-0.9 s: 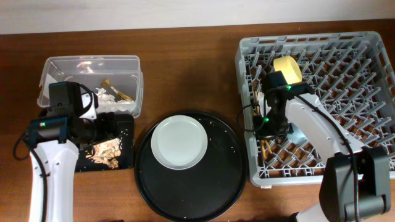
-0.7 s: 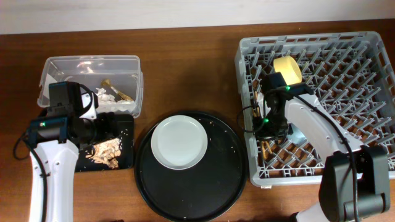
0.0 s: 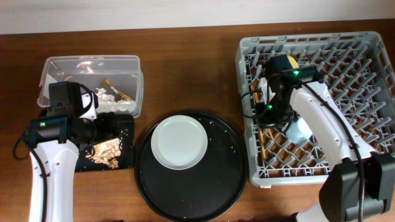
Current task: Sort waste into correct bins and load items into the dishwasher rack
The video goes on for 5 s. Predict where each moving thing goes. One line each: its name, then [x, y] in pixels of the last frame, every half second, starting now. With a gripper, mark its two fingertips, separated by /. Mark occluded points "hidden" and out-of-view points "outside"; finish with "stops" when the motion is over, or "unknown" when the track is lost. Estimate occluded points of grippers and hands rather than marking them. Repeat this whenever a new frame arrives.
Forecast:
white plate: [179, 142] [179, 142] [179, 142] [179, 142] [179, 142] [200, 117] [224, 100] [247, 90] [260, 88] [260, 96] [263, 93]
robot's left gripper: [95, 136]/[119, 128] [95, 136]/[119, 128] [95, 137]/[119, 128] [95, 137]/[119, 128] [95, 137]/[119, 128] [95, 137]/[119, 128] [95, 136]/[119, 128] [95, 136]/[119, 128] [95, 136]/[119, 128] [95, 136]/[119, 128] [122, 133]/[152, 132]
robot's right gripper: [266, 127]/[267, 127] [261, 124]/[273, 123] [206, 124]/[220, 118] [204, 147]/[214, 143] [201, 146]/[210, 144] [221, 131]/[221, 131] [296, 69]/[296, 69] [289, 77]/[290, 77] [276, 94]/[277, 94] [261, 91]/[279, 92] [267, 91]/[302, 90]

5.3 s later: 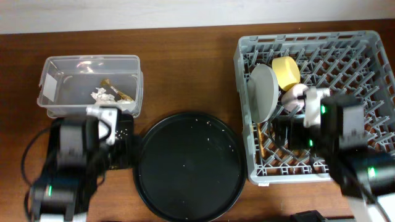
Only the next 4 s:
robot's left gripper: [106, 139]/[141, 139] [105, 155]/[140, 156] [105, 155]/[140, 156] [105, 155]/[140, 156] [105, 155]/[140, 156] [107, 150]/[141, 152] [114, 139]/[147, 144] stops
robot's right gripper: [274, 124]/[309, 122] [275, 143]/[309, 140] [282, 132]/[317, 129] [279, 133]/[311, 133] stops

